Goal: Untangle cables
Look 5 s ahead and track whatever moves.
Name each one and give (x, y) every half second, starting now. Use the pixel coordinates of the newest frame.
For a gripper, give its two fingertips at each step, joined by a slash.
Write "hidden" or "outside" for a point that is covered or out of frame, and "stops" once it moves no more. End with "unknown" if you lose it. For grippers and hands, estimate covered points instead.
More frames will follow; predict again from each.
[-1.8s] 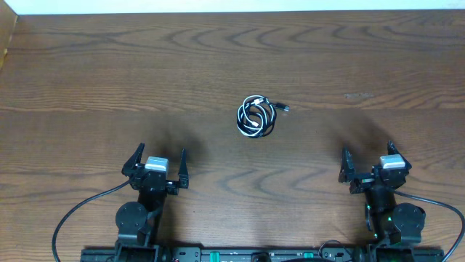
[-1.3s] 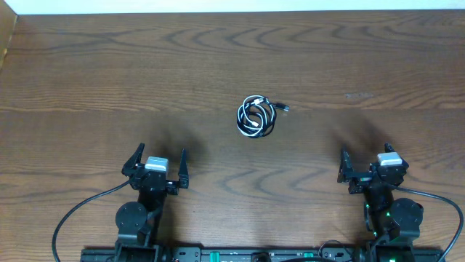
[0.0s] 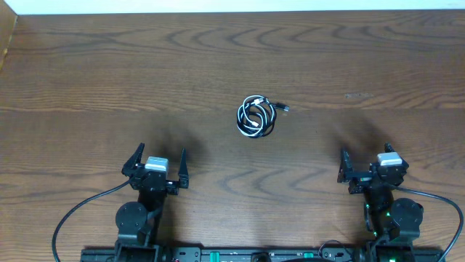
robot's left gripper: (145, 145)/(183, 152) (145, 145)/(183, 152) (145, 145)/(183, 152) (145, 145)/(183, 152) (145, 145)/(183, 152) (145, 145)/(183, 152) (145, 145)/(183, 152) (145, 145)/(183, 152) (145, 145)/(183, 152) (144, 146)/(183, 152) (137, 133)/(179, 141)
robot's right gripper: (343, 149)/(383, 144) (343, 149)/(383, 144) (343, 149)/(383, 144) (343, 149)/(383, 145) (343, 149)/(383, 144) (343, 149)/(383, 144) (343, 149)/(383, 144) (333, 151)/(370, 142) (342, 128)/(383, 117) (338, 121)/(378, 105) (337, 118)/(376, 104)

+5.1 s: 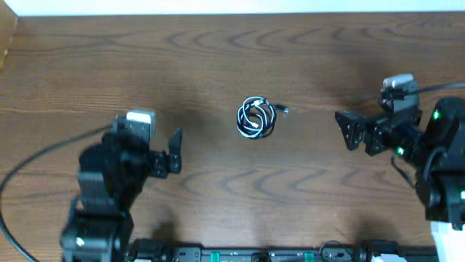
black cable: (259, 117) (259, 117) (259, 117) (259, 117) (260, 119) (260, 123) (261, 126) (256, 130) (251, 135) (250, 142) (251, 146)
white cable: (255, 116) (255, 116) (255, 116) (255, 116) (257, 118) (261, 121) (265, 123) (264, 114) (261, 118) (257, 135) (256, 143)
robot's left gripper: (138, 124)/(180, 132) (187, 91)/(218, 94) (231, 102)/(248, 100) (242, 111)/(249, 109) (239, 112)/(242, 111) (245, 110)/(246, 110) (284, 102)/(285, 102) (271, 58)/(272, 58) (256, 53)/(258, 53) (210, 100)/(211, 100) (218, 99)/(231, 98)
robot's right gripper: (337, 113)/(376, 99) (335, 85)/(372, 75) (345, 88)/(361, 84) (350, 91)/(366, 89) (350, 92)/(367, 90) (349, 92)/(368, 89) (346, 93)/(364, 91) (319, 95)/(334, 94) (307, 95)/(322, 93) (308, 97)/(326, 98) (312, 98)/(335, 99)

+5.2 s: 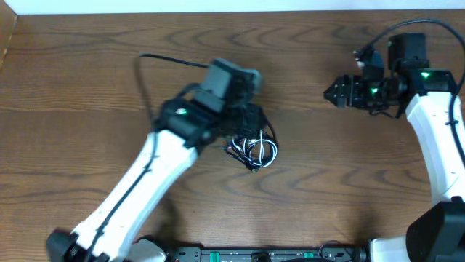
black cable: (251, 146) (251, 146) (253, 145) (257, 142) (274, 134) (266, 119) (258, 100) (249, 82) (255, 96) (261, 111) (266, 122)
white cable: (256, 143) (256, 143) (256, 143) (260, 140) (273, 133) (259, 124) (251, 109) (243, 94) (249, 101) (255, 108) (260, 113)
robot's left gripper: (254, 120)/(265, 122) (276, 158)/(285, 161) (266, 155)/(274, 158) (270, 156)/(271, 156) (268, 108)/(269, 108) (276, 76)/(277, 76) (262, 50)/(263, 50) (250, 39)/(251, 38) (246, 36)/(247, 35) (229, 62)/(244, 54) (222, 103)/(247, 103)
robot's right gripper: (326, 94)/(349, 97) (336, 93)/(359, 98) (336, 93)/(359, 98) (336, 93)/(359, 98) (316, 73)/(328, 74) (291, 92)/(305, 93) (282, 103)/(295, 96) (269, 107)/(278, 97) (261, 102)/(261, 102) (269, 126)/(269, 126) (274, 122)/(274, 122)

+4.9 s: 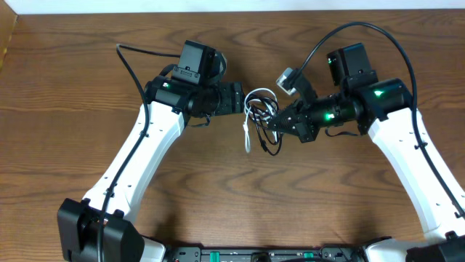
black cable: (265, 123) (269, 117) (275, 116) (277, 108) (257, 91) (251, 98) (267, 94) (283, 86) (268, 103) (269, 107) (266, 98)
white cable: (259, 114) (264, 111) (271, 111) (275, 101) (258, 92) (260, 95) (275, 91) (283, 75) (261, 80) (255, 84) (253, 76)
robot's left gripper: (217, 103)/(245, 100) (233, 90)/(251, 95) (254, 87)/(268, 94) (269, 86)/(270, 86) (243, 85)/(244, 85) (247, 83)/(249, 82) (264, 83)/(265, 83) (263, 63)/(263, 63) (250, 49)/(251, 48) (242, 46)/(243, 45) (242, 44)/(242, 42)
robot's right gripper: (270, 125)/(270, 125) (277, 120)/(277, 120) (277, 120)/(277, 120) (283, 114)/(283, 114) (319, 97)/(331, 98) (279, 105)/(294, 98) (286, 87)/(303, 87) (318, 78)/(335, 84) (327, 77)/(344, 83) (300, 83)/(317, 82) (276, 93)/(291, 96)

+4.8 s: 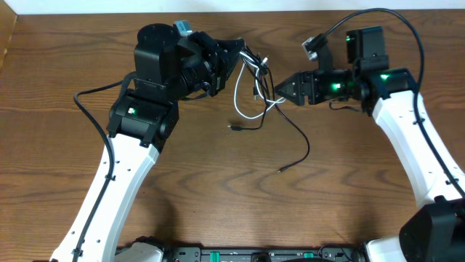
black cable: (270, 108) (260, 82) (256, 77) (254, 76) (256, 87) (259, 98) (260, 96) (258, 92) (257, 91) (267, 104) (276, 117)
white cable: (255, 85) (250, 62) (246, 56) (243, 55) (247, 71) (242, 87) (235, 91) (248, 87) (254, 81) (260, 96) (270, 112)
robot's left gripper: (242, 45)/(242, 44) (235, 21)/(235, 19) (229, 16)/(229, 15) (231, 17)/(231, 16) (230, 31)/(230, 29) (228, 48)/(228, 47) (232, 51)/(232, 49) (231, 37)/(231, 36) (238, 45)/(238, 44) (257, 83)/(258, 84) (256, 84)/(257, 85)
robot's right gripper: (277, 89)/(292, 85) (276, 109)/(289, 113) (273, 94)/(282, 82) (258, 67)/(268, 49) (281, 60)/(281, 60) (267, 101)/(273, 83) (254, 98)/(254, 97) (323, 102)/(323, 102) (301, 85)/(318, 82) (300, 62)/(314, 64) (271, 80)/(284, 85)

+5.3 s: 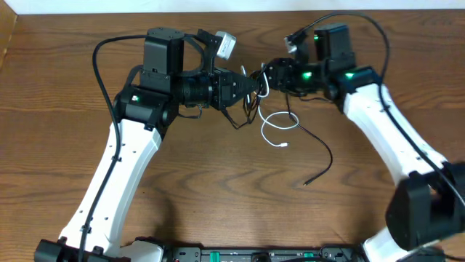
black cable: (275, 117) (279, 114) (282, 116) (262, 122) (262, 123) (278, 119) (302, 128) (309, 126) (311, 122) stops
white cable: (270, 111) (263, 108) (260, 108) (244, 110) (253, 109) (276, 112) (319, 120) (327, 128) (327, 133) (325, 134) (322, 135)
robot's left gripper: (256, 84)/(257, 84) (228, 79)/(229, 79) (219, 79)/(220, 79) (222, 78)/(223, 77) (231, 76)/(232, 76) (229, 80)/(230, 80) (195, 105)/(204, 102) (235, 92)/(250, 92) (287, 114)/(302, 107) (294, 116)/(306, 108) (297, 106)/(298, 105)
robot's right gripper: (255, 76)/(266, 81) (295, 92)/(295, 92) (342, 107)/(350, 110) (286, 96)/(300, 92) (240, 91)/(250, 88) (308, 96)/(308, 96) (348, 99)/(348, 99) (335, 97)/(335, 97) (336, 101)/(336, 101) stops

